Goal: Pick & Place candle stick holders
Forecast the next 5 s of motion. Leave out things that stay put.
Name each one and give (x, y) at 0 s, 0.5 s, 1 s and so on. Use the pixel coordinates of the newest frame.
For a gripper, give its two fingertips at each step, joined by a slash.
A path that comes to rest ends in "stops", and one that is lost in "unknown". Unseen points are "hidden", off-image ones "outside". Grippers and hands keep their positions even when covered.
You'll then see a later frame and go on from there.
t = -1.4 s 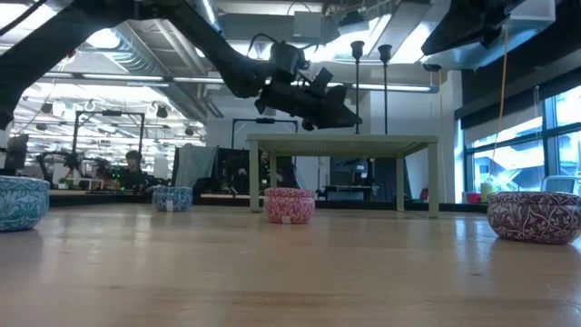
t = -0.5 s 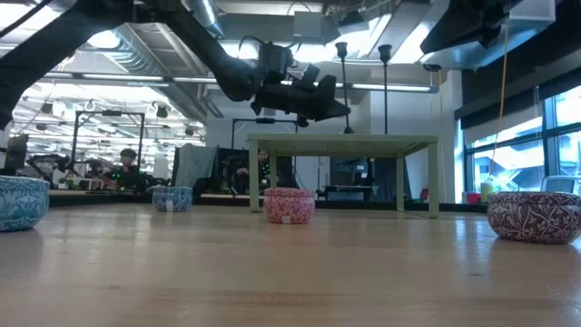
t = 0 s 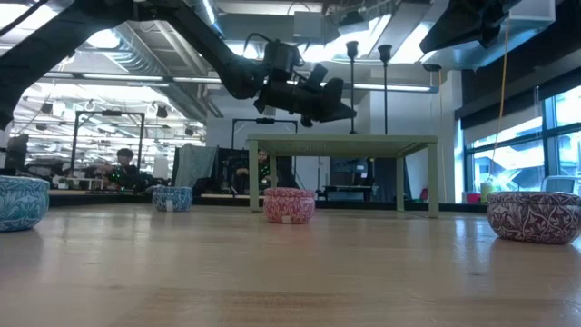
robot's left gripper: (355, 113)/(356, 113) (355, 115)/(356, 115) (354, 117)/(357, 115) (348, 102)/(352, 98) (322, 83)/(326, 78) (234, 10)/outside (112, 43)/(101, 30) outside outside outside outside
robot's right gripper: (421, 49)/(422, 51) (420, 48)/(422, 51) (418, 55)/(419, 57) (420, 55)/(421, 57) (422, 55)/(422, 58) (421, 55)/(422, 58) (421, 55)/(422, 58) (416, 47)/(416, 50) (413, 42)/(413, 45) (412, 40)/(412, 43) (402, 24)/(402, 26)

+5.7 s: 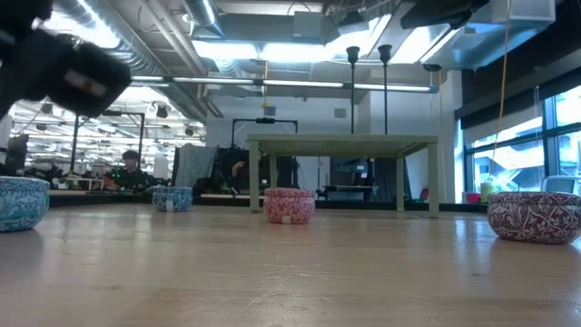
black candlestick holder: hidden hidden hidden (301, 25) (318, 30) (310, 68) (309, 87) (314, 88) stops
robot's left gripper: outside outside outside outside outside (315, 57)/(316, 57) (315, 80)/(316, 79) (321, 84)/(322, 84) (318, 87)/(321, 86) (316, 87)/(322, 85) (306, 63)/(313, 59)
robot's right gripper: (403, 24)/(402, 27) (403, 24)/(402, 27) (403, 24)/(402, 27) (402, 24)/(402, 26) (403, 24)/(402, 27) (403, 25)/(403, 27) (403, 24)/(403, 28) (403, 24)/(403, 28) (401, 29)/(401, 32) (392, 18)/(392, 20) (399, 23)/(397, 29)

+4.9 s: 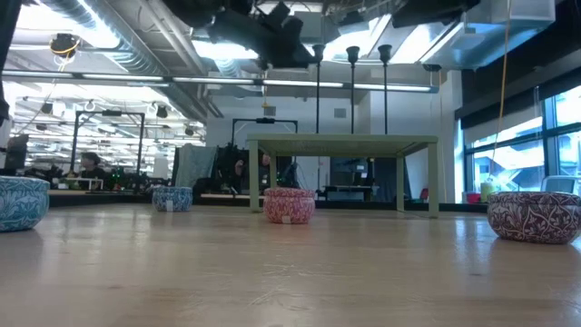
black candlestick holder: hidden hidden hidden hidden hidden hidden hidden (557, 253) (577, 263) hidden (554, 263)
robot's right gripper: (395, 21)/(394, 26) (487, 4)/(475, 29) outside outside outside outside outside outside outside outside outside

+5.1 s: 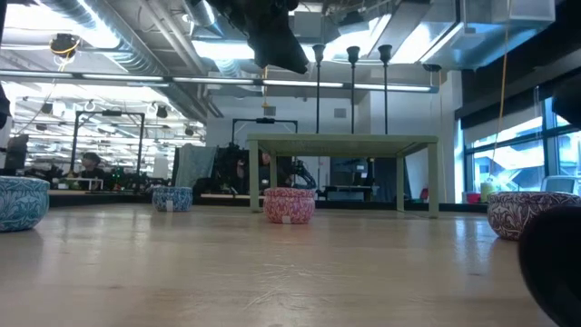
black candlestick holder: (554, 263) (528, 253) (490, 212) (460, 65) (445, 29) (454, 15) (392, 42) (370, 48) (365, 49) stops
robot's left gripper: (304, 71)/(306, 63) (304, 71)/(306, 64) (305, 65)/(307, 57) outside (256, 19)/(251, 12) outside outside (353, 8)/outside outside outside (353, 2)/(353, 1)
robot's right gripper: outside outside outside (483, 94)/(479, 94) (405, 3)/(405, 2) outside (364, 12)/(365, 14) (346, 34)/(347, 36) stops

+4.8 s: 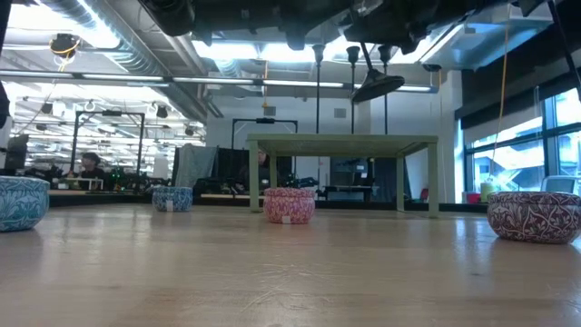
black candlestick holder: (366, 51) (366, 52) (359, 56) (327, 58) (292, 58) (280, 82) (281, 90) stops
robot's left gripper: (353, 1)/(353, 0) (354, 3)/(354, 2) (353, 14)/(353, 13) (329, 22)/(329, 21) (290, 42)/(291, 41) (282, 79)/(283, 79) (283, 90)/(284, 90) (283, 89)/(286, 88) (276, 82)/(282, 78) (231, 96)/(236, 92) (187, 141)/(195, 138)
robot's right gripper: (345, 35)/(346, 37) (346, 35)/(346, 37) (347, 37)/(347, 42) (392, 21)/(389, 26) (402, 5)/(399, 12) (396, 14)/(393, 19) (392, 22)/(390, 26) stops

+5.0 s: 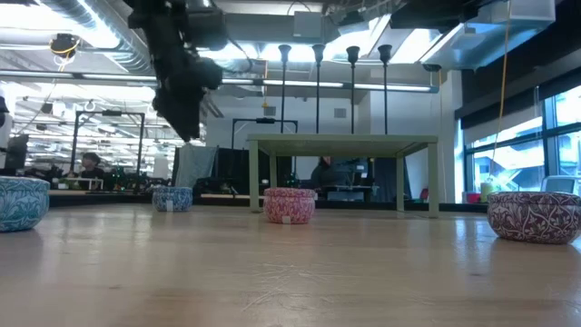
blue patterned candle tin: (172, 199) (172, 199) (172, 199) (172, 199) (172, 199) (172, 199) (172, 199) (173, 199) (174, 198) (181, 180) (208, 130)
robot's left gripper: (187, 141)/(195, 138) (178, 179)/(185, 179) (173, 184)/(179, 186) (159, 175)/(162, 177) (147, 172)/(150, 172) (165, 178)/(169, 178) (161, 184)/(170, 184) (169, 197)/(179, 198) (174, 196)/(183, 197) (174, 185)/(186, 182) (205, 130)/(218, 122)

